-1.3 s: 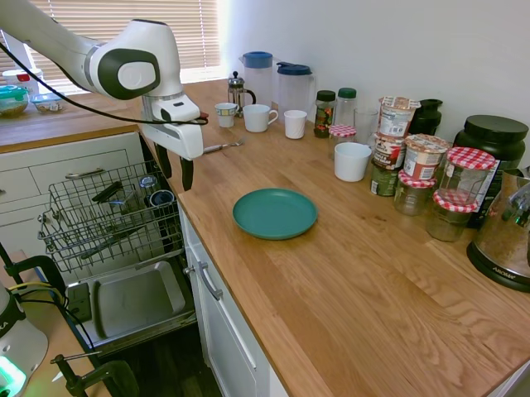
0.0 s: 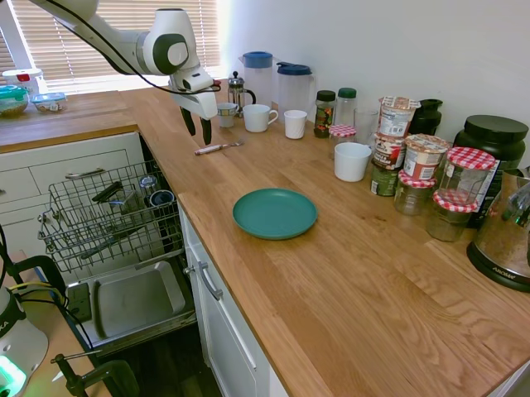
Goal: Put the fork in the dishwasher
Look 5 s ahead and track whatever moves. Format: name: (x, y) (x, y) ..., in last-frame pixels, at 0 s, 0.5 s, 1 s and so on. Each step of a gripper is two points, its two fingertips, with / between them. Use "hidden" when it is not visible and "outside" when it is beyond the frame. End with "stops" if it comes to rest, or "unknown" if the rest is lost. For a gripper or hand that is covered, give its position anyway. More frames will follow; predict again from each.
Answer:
metal fork: (219, 147) (219, 147) (219, 147) (219, 147) (219, 147) (219, 147) (219, 147) (222, 143) (189, 134) (160, 128) (141, 136)
gripper: (209, 143)/(195, 134) (223, 143)/(212, 135) (226, 147)/(216, 140) (226, 150)/(217, 143) (225, 151)/(217, 143) (225, 149)/(218, 143) (223, 147)/(221, 145) (228, 142)/(228, 142) (201, 126)/(200, 126) (165, 128)/(165, 127) (144, 136)/(144, 136)

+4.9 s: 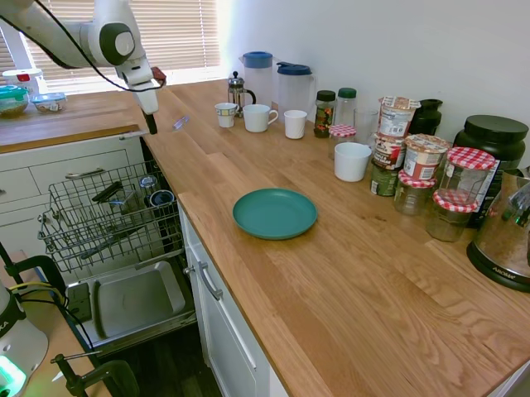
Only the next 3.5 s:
metal fork: (153, 130) (108, 153) (108, 176) (111, 199) (113, 222) (116, 231) (118, 237) (118, 237)
gripper: (154, 131)/(153, 131) (108, 153)/(108, 152) (97, 183)/(96, 182) (108, 206)/(108, 205) (116, 222)/(116, 221) (116, 226)/(116, 225) (118, 226)/(118, 223) (113, 209)/(111, 201)

